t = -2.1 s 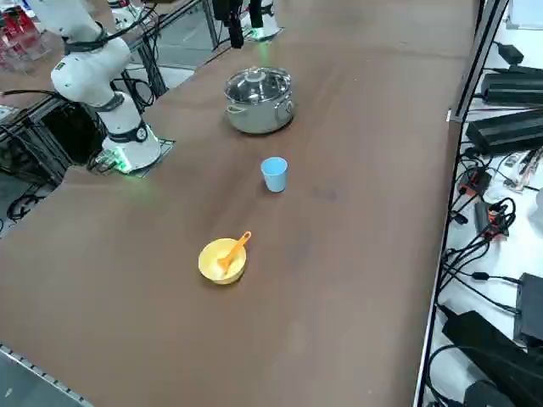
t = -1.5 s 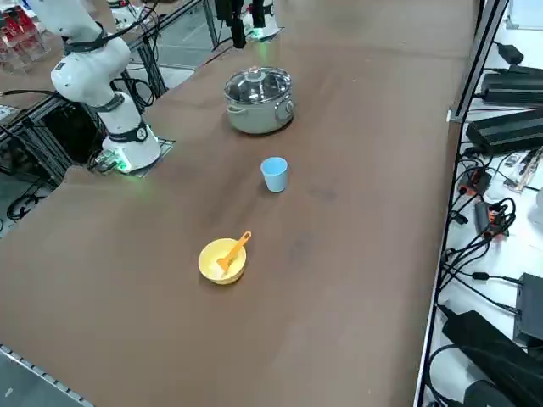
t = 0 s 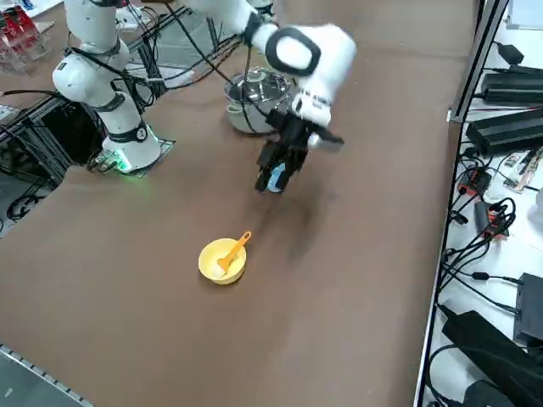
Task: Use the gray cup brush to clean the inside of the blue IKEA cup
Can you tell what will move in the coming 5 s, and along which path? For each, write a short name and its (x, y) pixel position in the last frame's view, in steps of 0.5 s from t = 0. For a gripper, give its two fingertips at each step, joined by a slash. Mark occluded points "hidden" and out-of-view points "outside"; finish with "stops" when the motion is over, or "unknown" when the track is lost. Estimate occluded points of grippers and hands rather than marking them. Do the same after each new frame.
orange brush with white bristles: (231, 255) (231, 255) (231, 255) (231, 255) (230, 255) (230, 255) (230, 252) (232, 241) (237, 221) (255, 176) (272, 140)
gripper: (258, 189)/(279, 189) (248, 216)/(266, 220) (244, 230)/(260, 234) (240, 234)/(256, 238) (238, 238)/(251, 243) (238, 239)/(247, 242) (242, 241)/(243, 241) (242, 235)/(242, 235) (246, 202)/(247, 202) (257, 159)/(258, 159) (280, 113)/(281, 113)

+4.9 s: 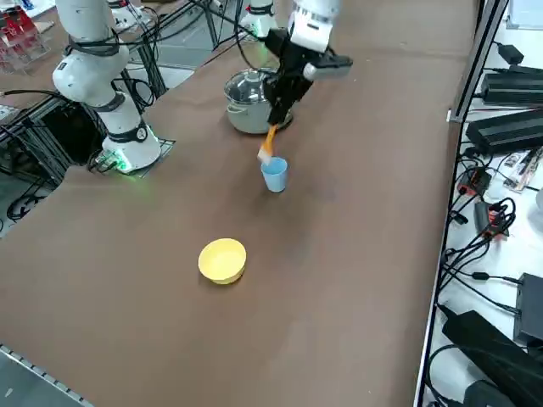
orange brush with white bristles: (269, 142) (281, 135) (283, 137) (278, 143) (275, 147) (274, 155) (272, 163) (275, 166) (281, 165) (276, 165) (271, 165)
gripper: (275, 122)/(276, 122) (287, 106)/(288, 106) (286, 124)/(287, 124) (279, 130)/(279, 129) (277, 133)/(278, 132) (277, 143)/(278, 143) (272, 151)/(273, 151) (277, 157)/(277, 156) (283, 151)/(284, 151) (277, 148)/(278, 148) (269, 149)/(270, 148)

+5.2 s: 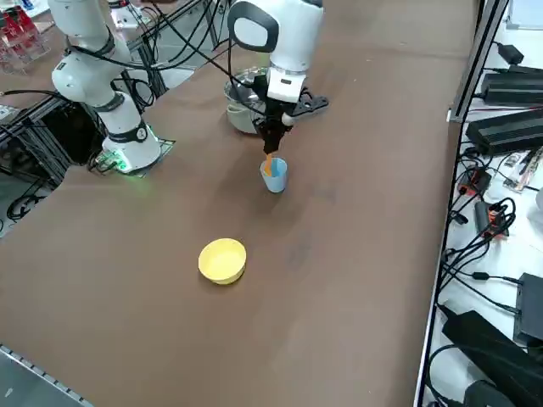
gripper: (270, 151)/(270, 151) (282, 149)/(283, 149) (284, 143)/(285, 142) (272, 142)/(273, 142) (270, 151)/(271, 150) (280, 153)/(281, 152) (286, 144)/(287, 144) (277, 144)/(278, 144) (272, 148)/(272, 148) (282, 151)/(283, 151) (291, 145)/(292, 144)

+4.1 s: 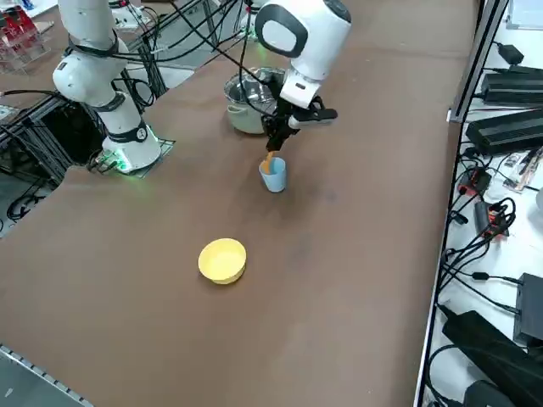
orange brush with white bristles: (267, 163) (266, 160) (264, 157) (263, 154) (246, 194) (228, 233) (221, 248) (223, 252) (227, 254) (231, 256) (232, 256)
gripper: (272, 150)/(273, 150) (285, 151)/(286, 151) (293, 140)/(293, 140) (270, 134)/(271, 134) (248, 172)/(248, 172) (233, 217)/(234, 216) (228, 228)/(229, 228) (224, 238)/(226, 237) (221, 239)/(233, 237) (234, 213)/(257, 207) (249, 164)/(272, 155)

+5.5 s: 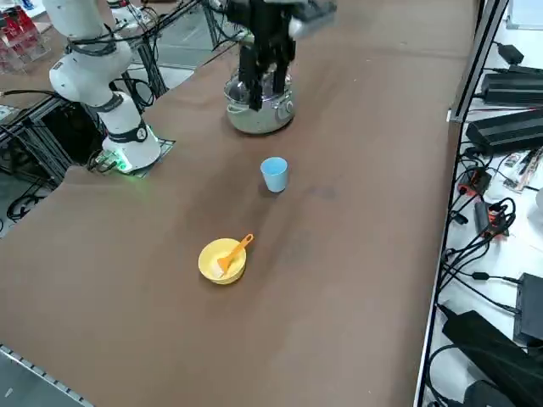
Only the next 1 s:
gripper: (254, 111)/(278, 96) (247, 67)/(272, 48) (240, 48)/(264, 29)

